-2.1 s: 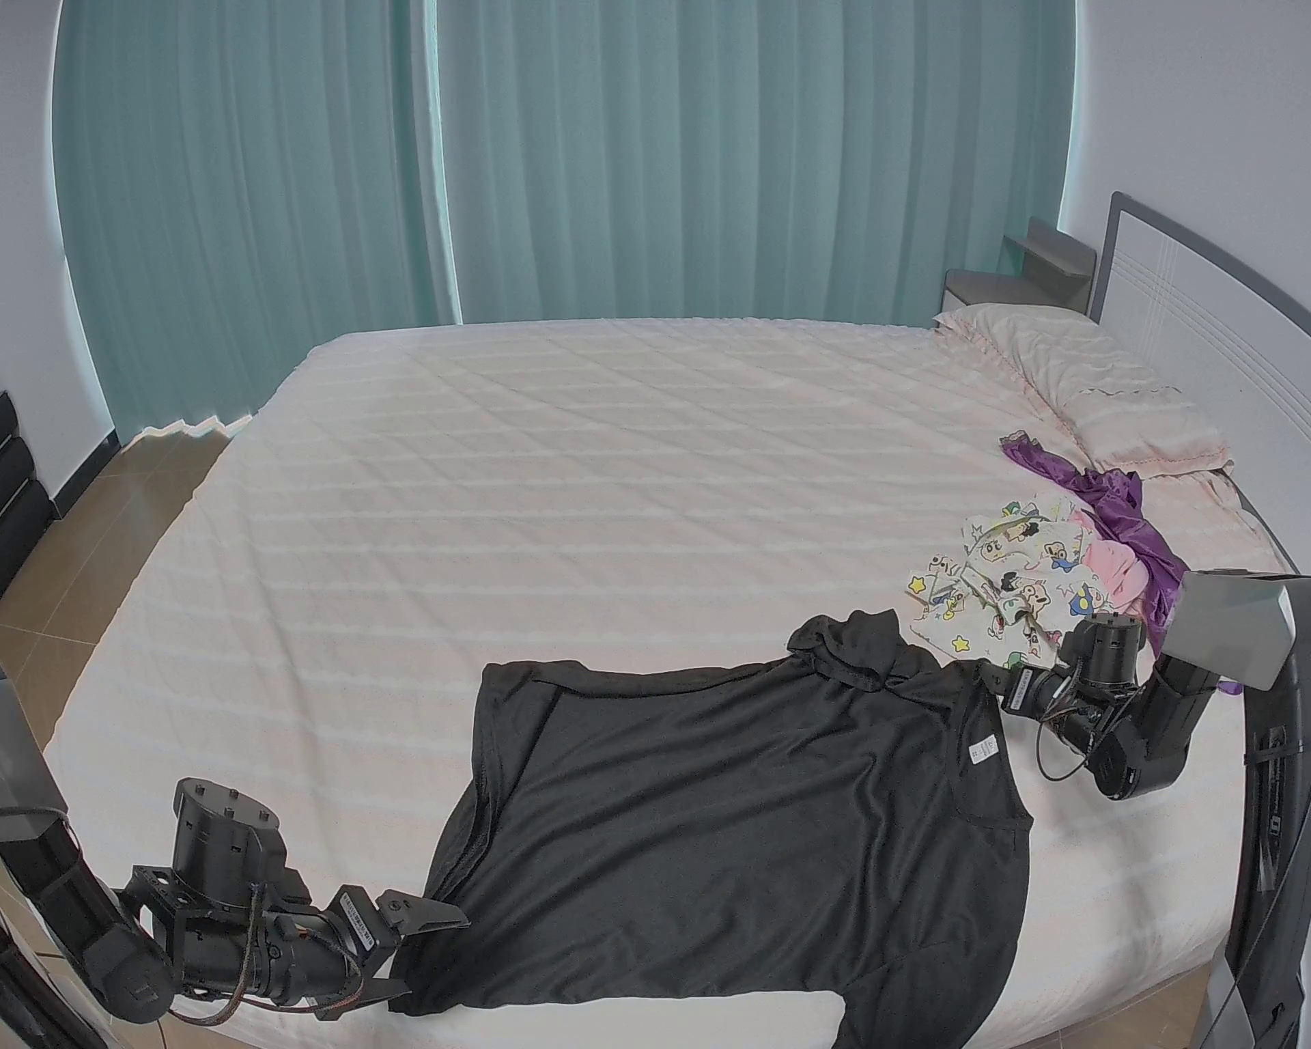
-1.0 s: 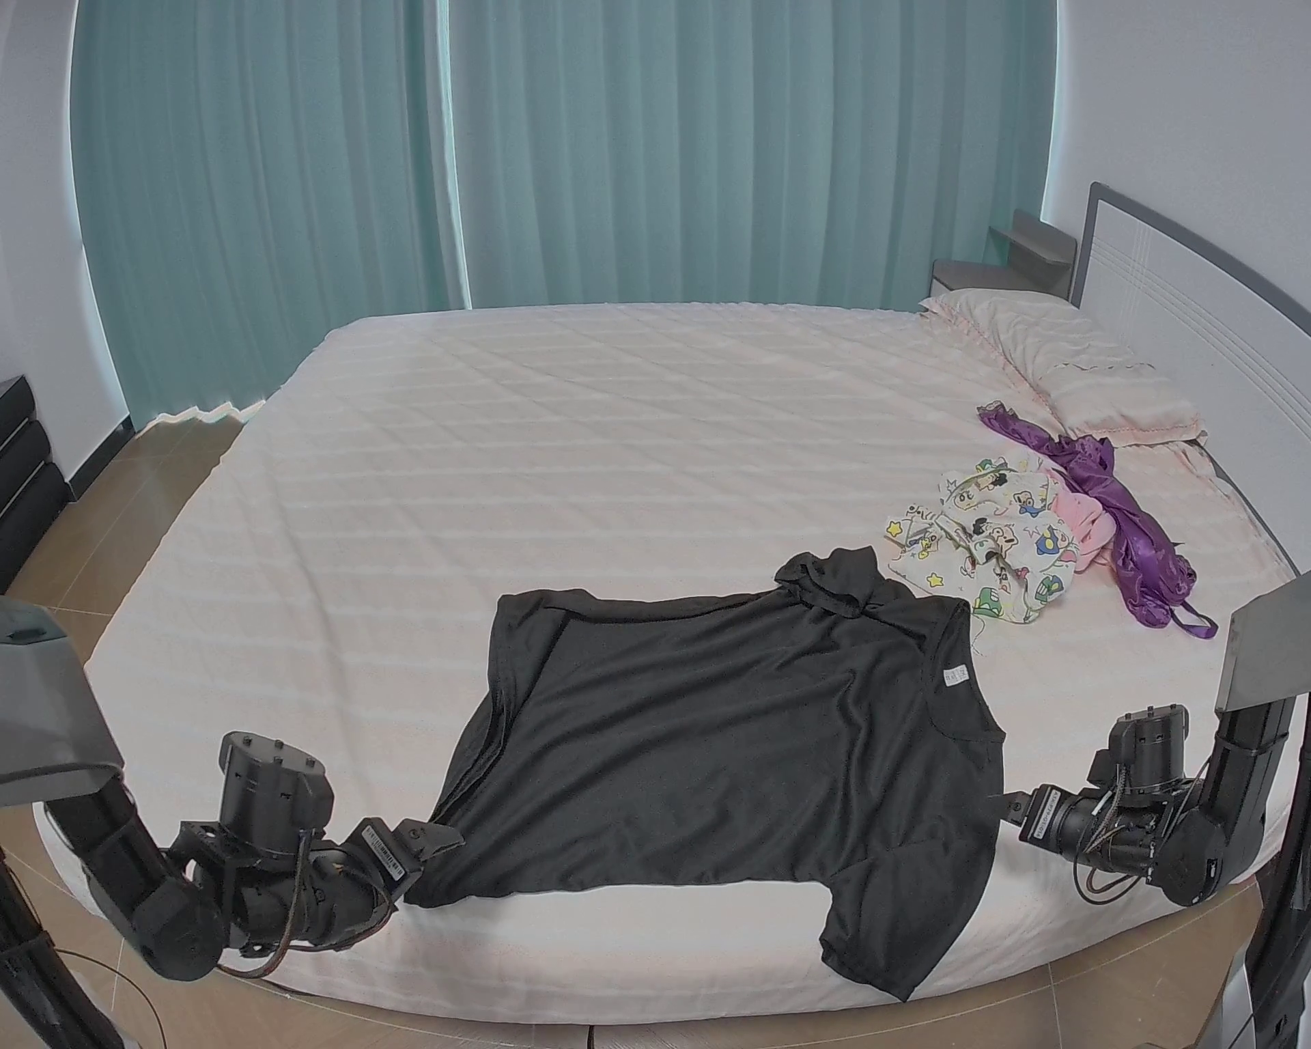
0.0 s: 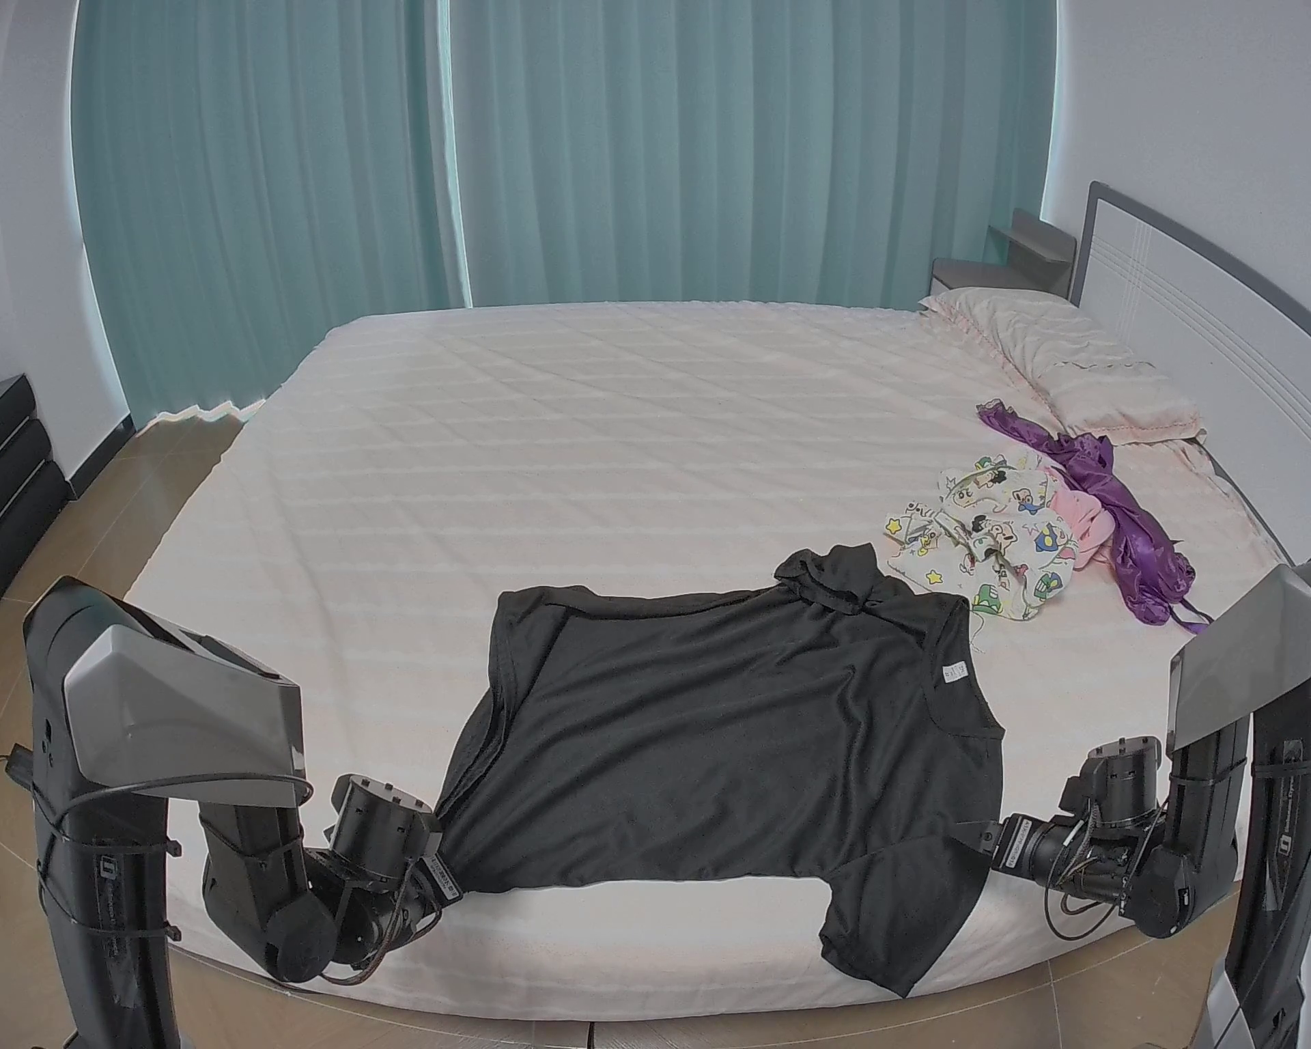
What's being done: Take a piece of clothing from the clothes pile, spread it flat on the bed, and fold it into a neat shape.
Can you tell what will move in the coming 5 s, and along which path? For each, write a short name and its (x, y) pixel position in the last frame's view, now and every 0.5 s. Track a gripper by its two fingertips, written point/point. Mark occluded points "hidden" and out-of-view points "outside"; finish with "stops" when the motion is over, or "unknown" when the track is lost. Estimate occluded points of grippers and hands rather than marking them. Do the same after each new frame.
black T-shirt: (744, 744) (740, 742) (737, 740) (733, 738) (733, 738) (733, 738) (733, 738) (736, 740) (735, 753) (732, 771) (731, 775)
robot's left gripper: (422, 879)/(431, 875) (418, 881)/(422, 878) (414, 888)/(419, 885) (417, 893)/(421, 890) (418, 893)/(422, 891) (419, 894)/(423, 891) (420, 896)/(424, 893) (421, 899)/(425, 896) (410, 914)/(414, 912) (395, 947)/(400, 946) (358, 952)/(446, 931)
robot's right gripper: (959, 828)/(1024, 849) (955, 829)/(994, 842) (998, 791)/(1001, 792) (999, 738)/(1019, 749) (1002, 744)/(1052, 777) (958, 869)/(1018, 881) (936, 895)/(997, 907) (984, 899)/(988, 899) (1018, 943)/(1022, 942) (1029, 947)/(1033, 946) (990, 925)/(1066, 909)

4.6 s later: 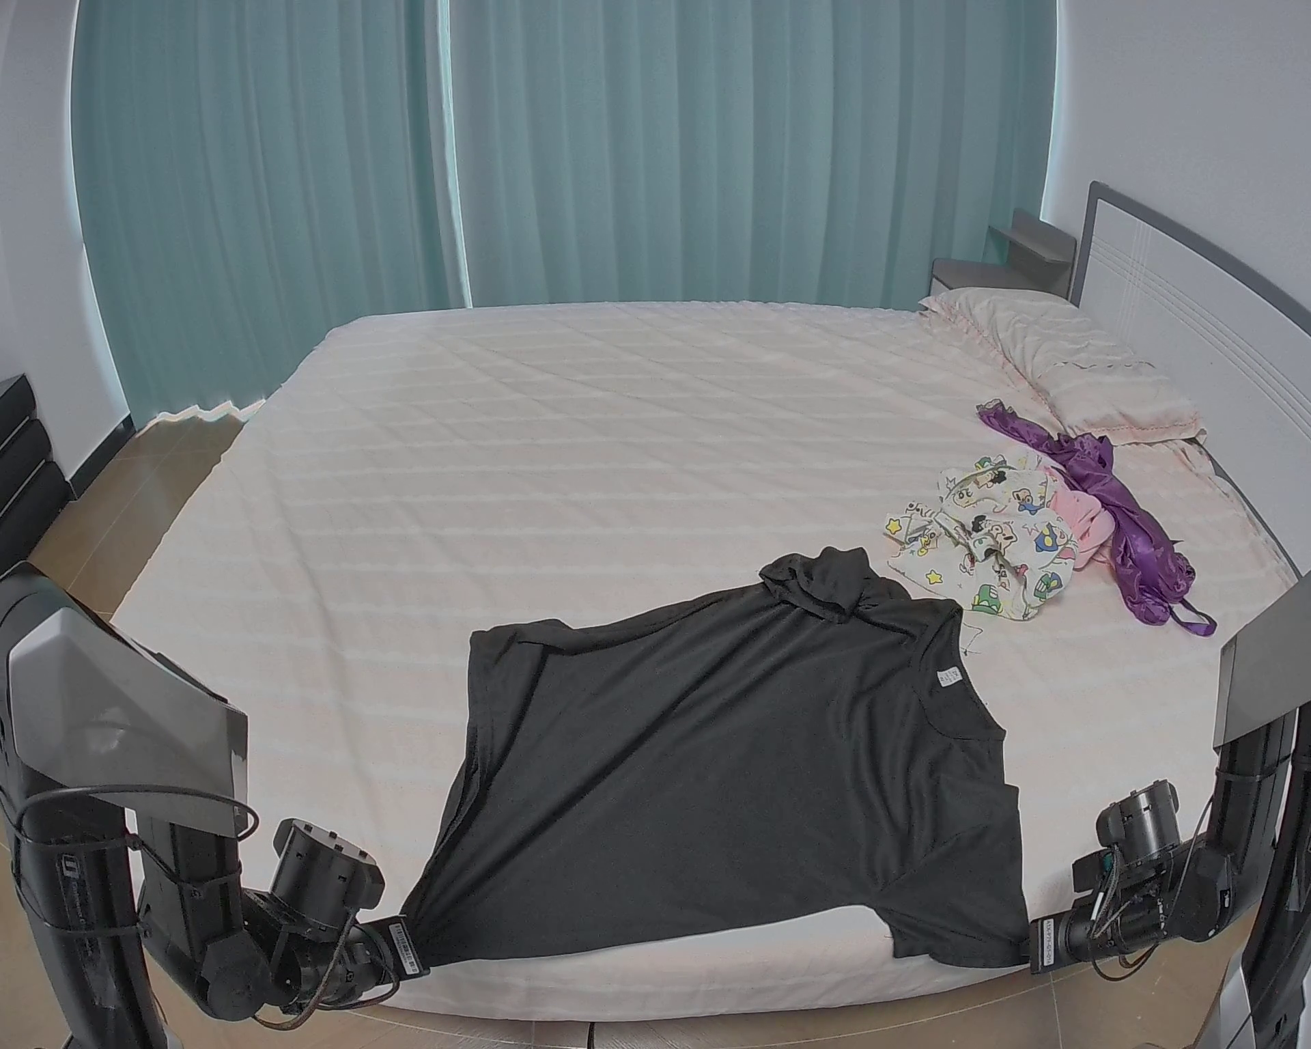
black T-shirt: (731, 774) (731, 776) (731, 782) (734, 818) (737, 863) (737, 869) (737, 869) (729, 864) (708, 851) stops
robot's left gripper: (398, 952)/(403, 950) (358, 935)/(444, 911) (358, 888)/(435, 850) (358, 885)/(434, 844) (371, 876)/(445, 832) (407, 783)/(477, 732) (426, 748)/(495, 706) (460, 718)/(468, 713) (414, 651)/(418, 648) (399, 647)/(412, 638) (353, 692)/(417, 643)
robot's right gripper: (1027, 948)/(1035, 945) (991, 912)/(1066, 897) (995, 897)/(1071, 885) (994, 896)/(1070, 884) (990, 901)/(1067, 887) (982, 903)/(1059, 891) (979, 905)/(1056, 893) (975, 913)/(1052, 900) (974, 911)/(1051, 898) (972, 905)/(1049, 893) (972, 876)/(1047, 872)

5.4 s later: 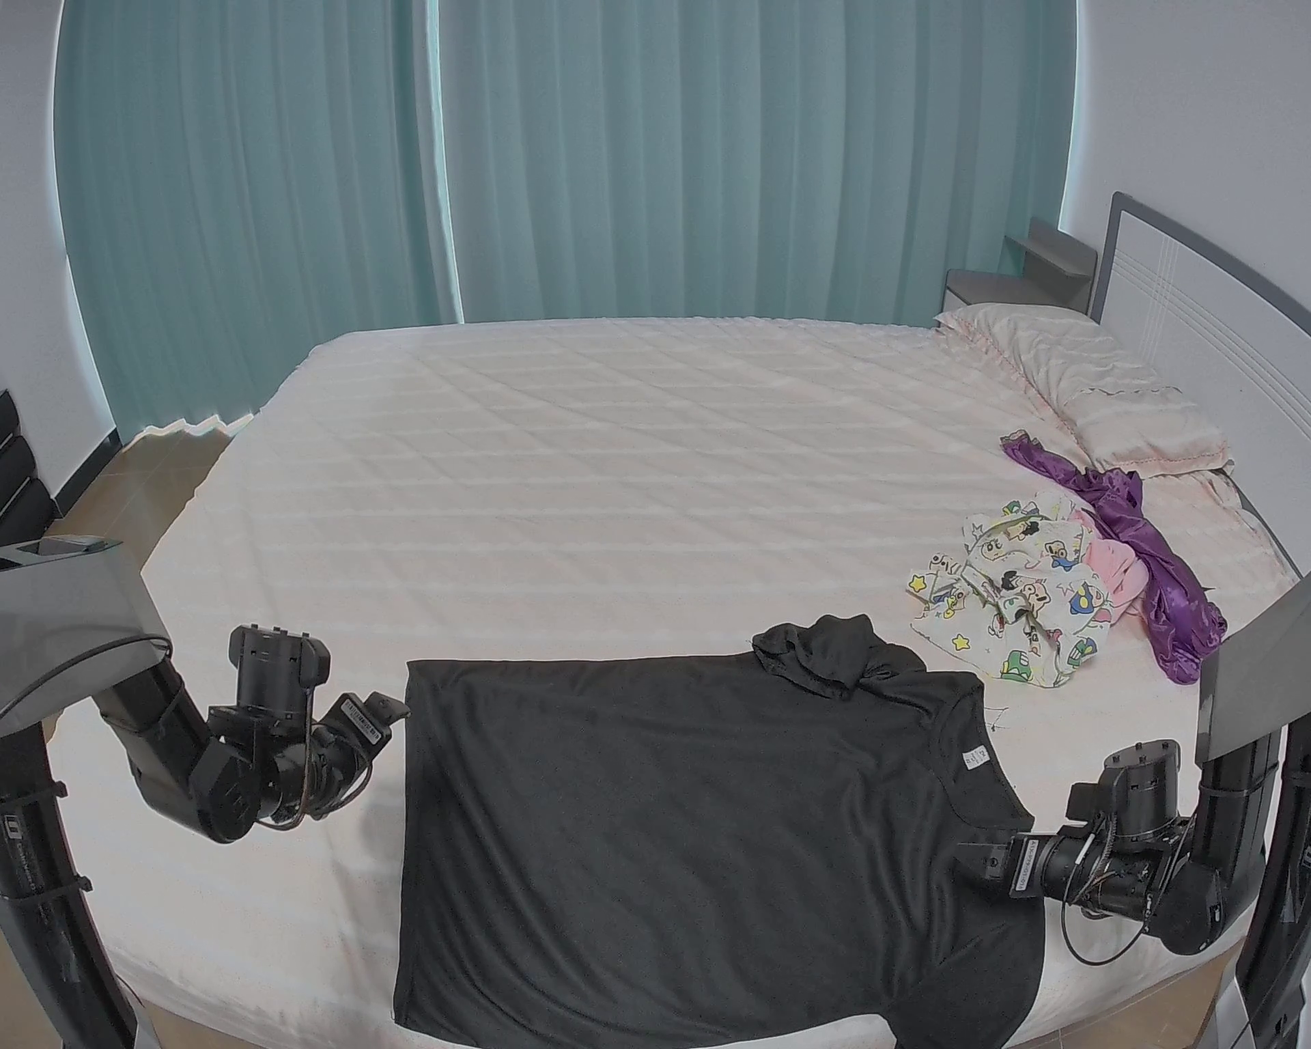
robot's left gripper: (347, 779)/(404, 713) (370, 835)/(415, 757) (366, 842)/(401, 764) (363, 867)/(397, 792) stops
robot's right gripper: (963, 848)/(1037, 850) (939, 775)/(1013, 784) (886, 701)/(956, 736) (829, 638)/(893, 687) (802, 654)/(863, 706) (794, 642)/(853, 695) (801, 651)/(860, 703) (812, 583)/(857, 639) (886, 498)/(920, 556) (859, 564)/(898, 622) (813, 597)/(862, 649)

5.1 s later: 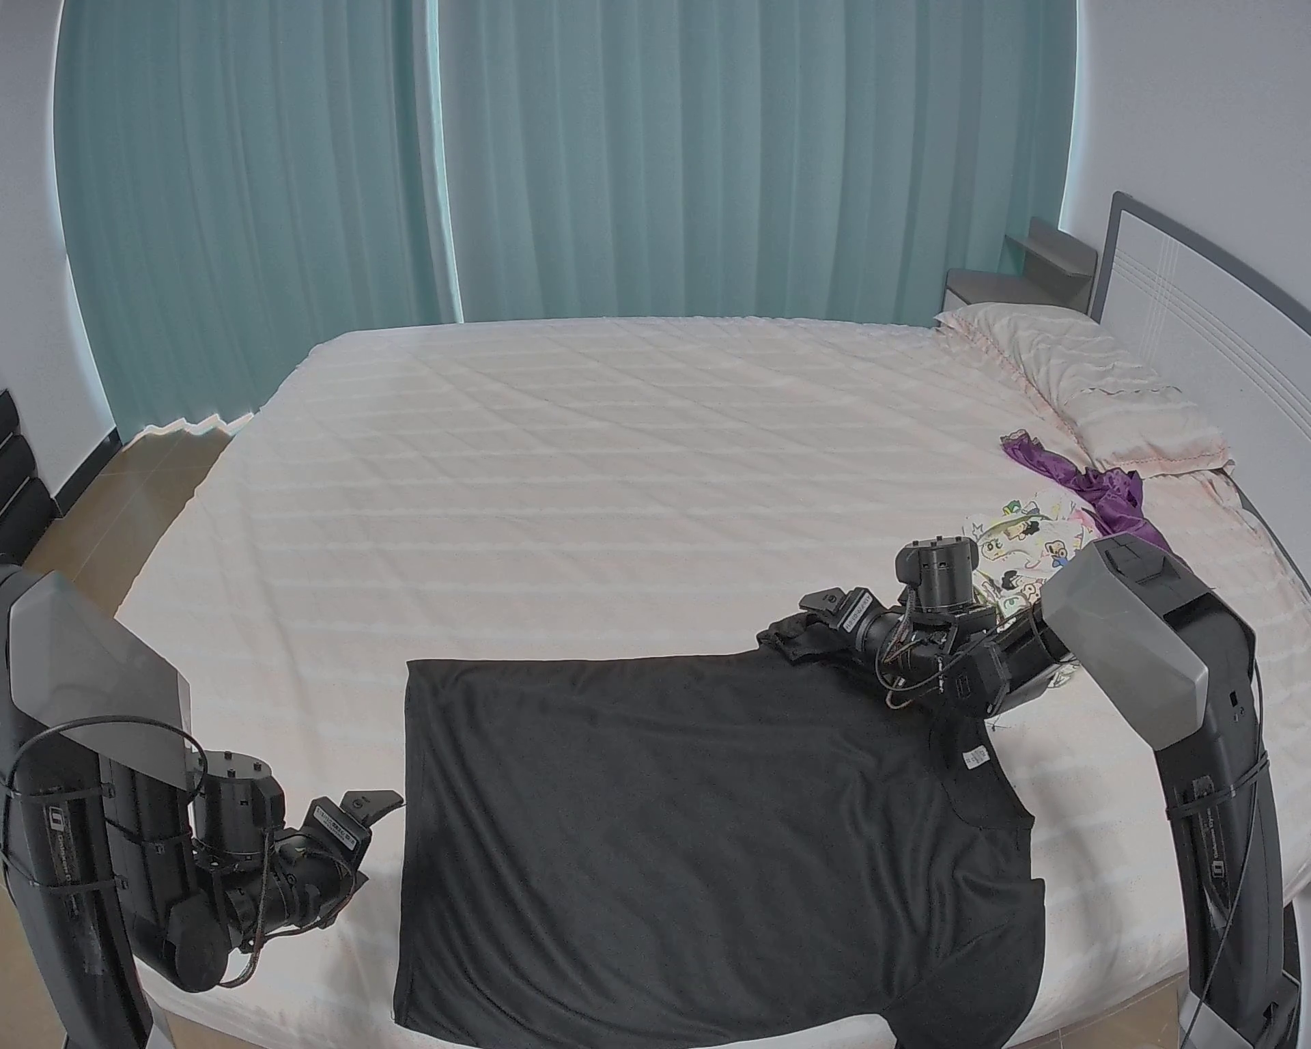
robot's left gripper: (362, 874)/(398, 800) (362, 874)/(398, 800) (362, 875)/(398, 800) (362, 874)/(398, 800) (362, 875)/(398, 801) (353, 848)/(390, 774) (369, 747)/(419, 678) (377, 658)/(433, 599) (396, 683)/(453, 632) (420, 660)/(423, 657) (396, 626)/(399, 623)
robot's right gripper: (810, 600)/(860, 652) (831, 598)/(835, 602) (846, 517)/(849, 520) (836, 485)/(871, 521) (853, 547)/(907, 586) (883, 609)/(937, 651) (921, 636)/(972, 686) (949, 683)/(995, 733) (948, 709)/(993, 760) stops

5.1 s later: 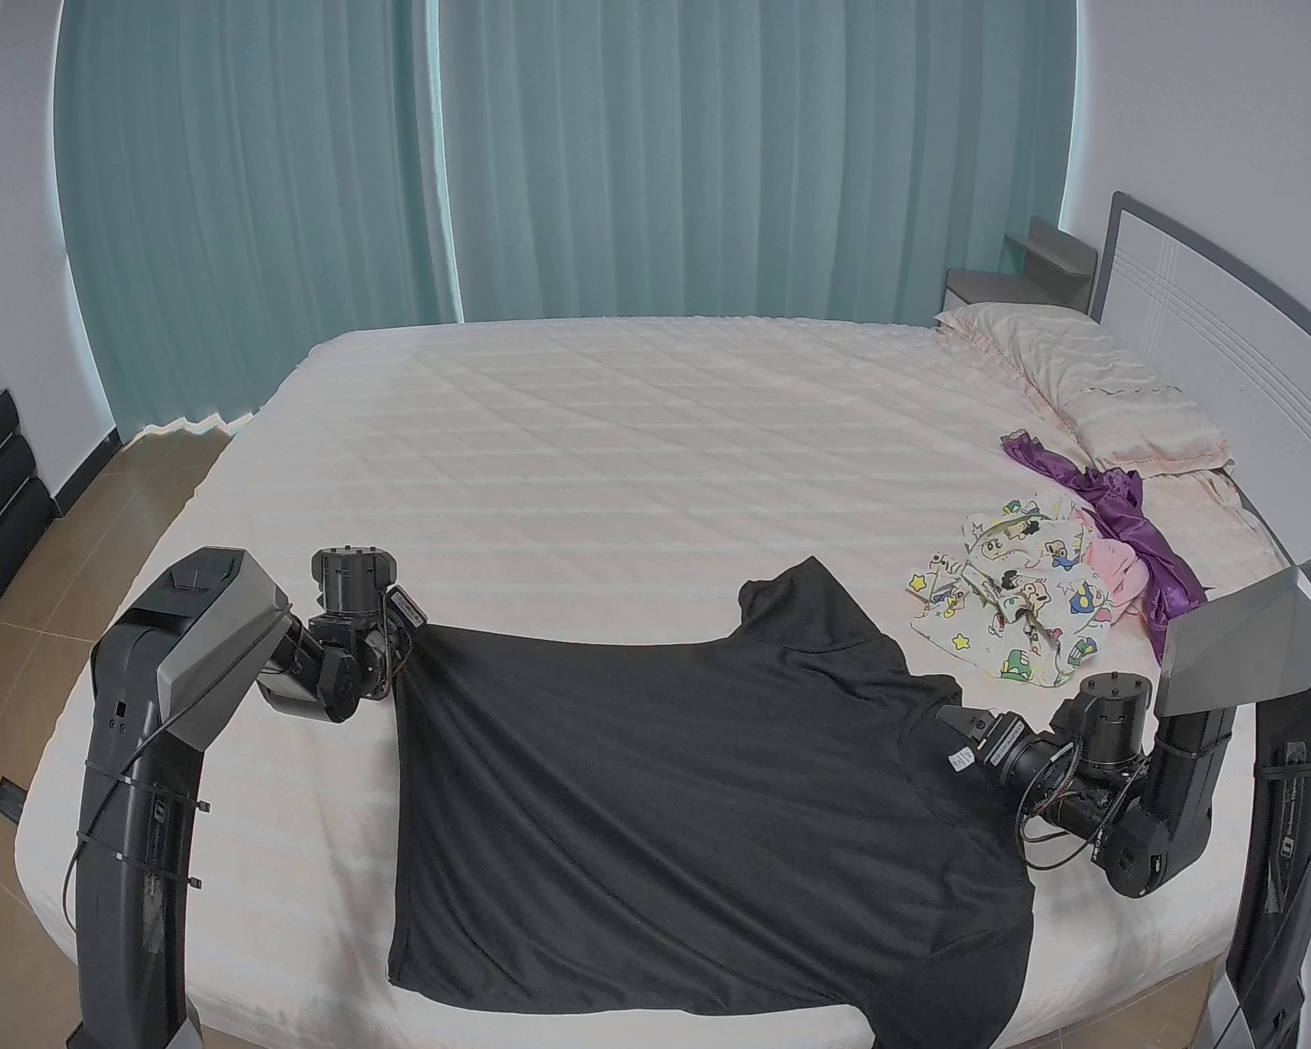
black T-shirt: (713, 819) (707, 818) (705, 820) (705, 812) (705, 779) (705, 761) (705, 754) (705, 754) (694, 759) (675, 768) (670, 770)
robot's left gripper: (388, 622)/(392, 619) (356, 644)/(411, 593) (341, 656)/(399, 600) (349, 630)/(407, 573) (349, 724)/(411, 667) (365, 858)/(431, 801) (388, 895)/(460, 846) (390, 905)/(467, 863) (396, 930)/(401, 928) (365, 974)/(370, 974) (369, 975)/(375, 975)
robot's right gripper: (945, 711)/(990, 761) (945, 711)/(990, 762) (944, 712)/(989, 763) (944, 716)/(989, 766) (943, 719)/(988, 768) (944, 718)/(989, 768) (941, 718)/(987, 768) (941, 716)/(987, 766) (943, 717)/(989, 767) (951, 740)/(1006, 776) (951, 795)/(1011, 817)

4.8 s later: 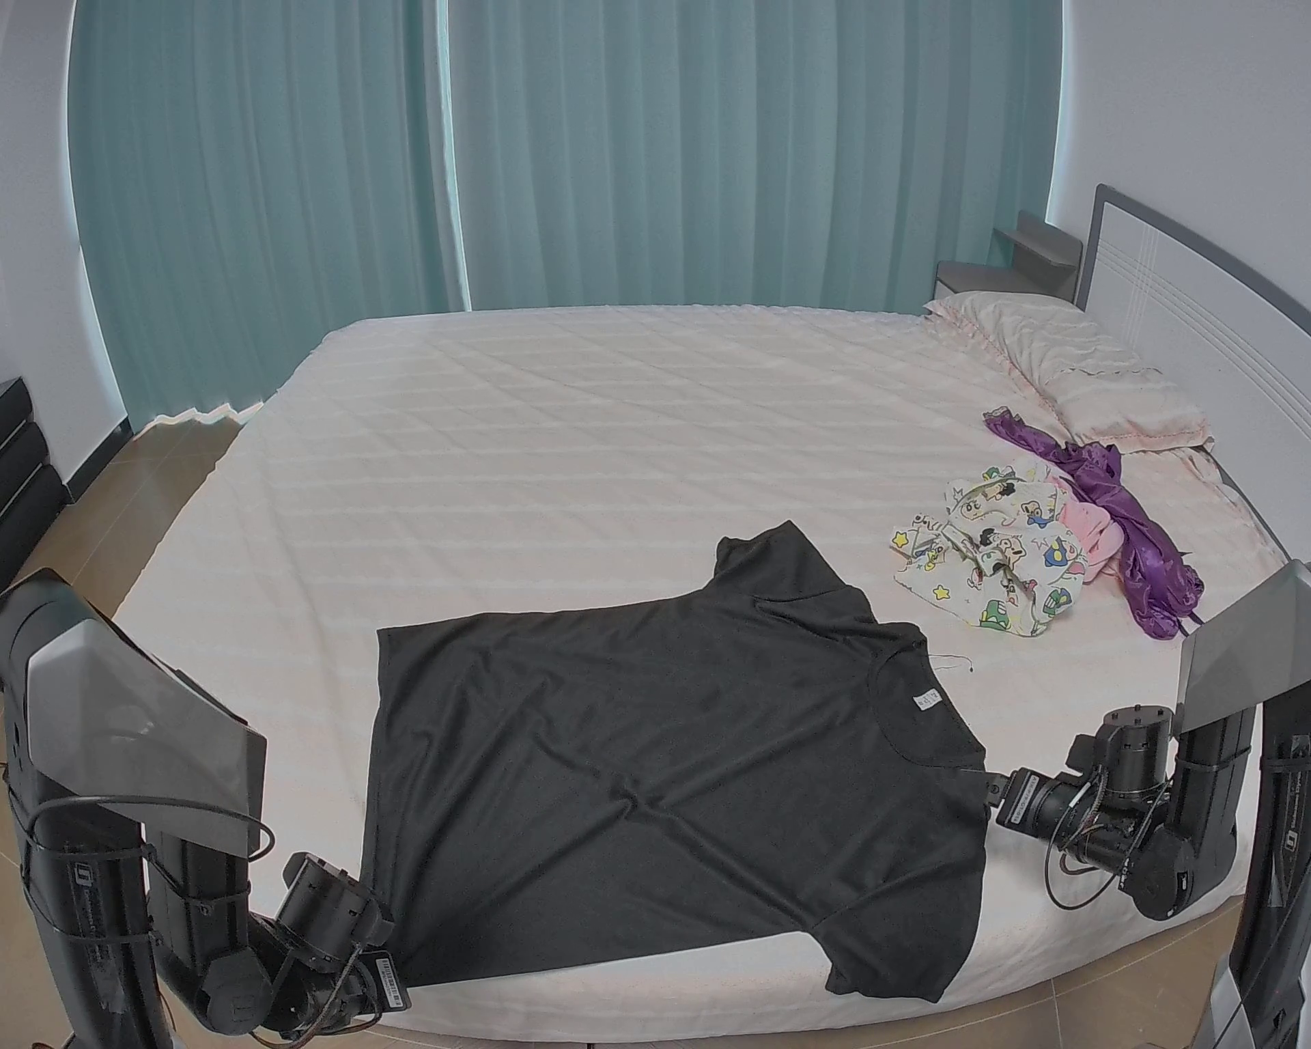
black T-shirt: (670, 770) (670, 770) (668, 744) (668, 744) (668, 744) (668, 744) (668, 744) (668, 744) (673, 751) (680, 762) (678, 772)
robot's left gripper: (366, 982)/(372, 981) (371, 966)/(376, 965) (363, 939)/(369, 938) (391, 902)/(396, 900) (396, 902)/(401, 899) (399, 897)/(403, 895) (399, 897)/(403, 894) (399, 896)/(403, 893) (398, 895)/(402, 892) (369, 902)/(374, 900) (329, 905)/(334, 904)
robot's right gripper: (963, 773)/(1024, 797) (940, 807)/(984, 823) (981, 731)/(984, 733) (951, 711)/(999, 741) (958, 775)/(1007, 820) (906, 875)/(969, 902) (877, 882)/(942, 910) (897, 895)/(923, 904) (964, 895)/(968, 896) (992, 953)/(996, 953) (988, 972)/(993, 972)

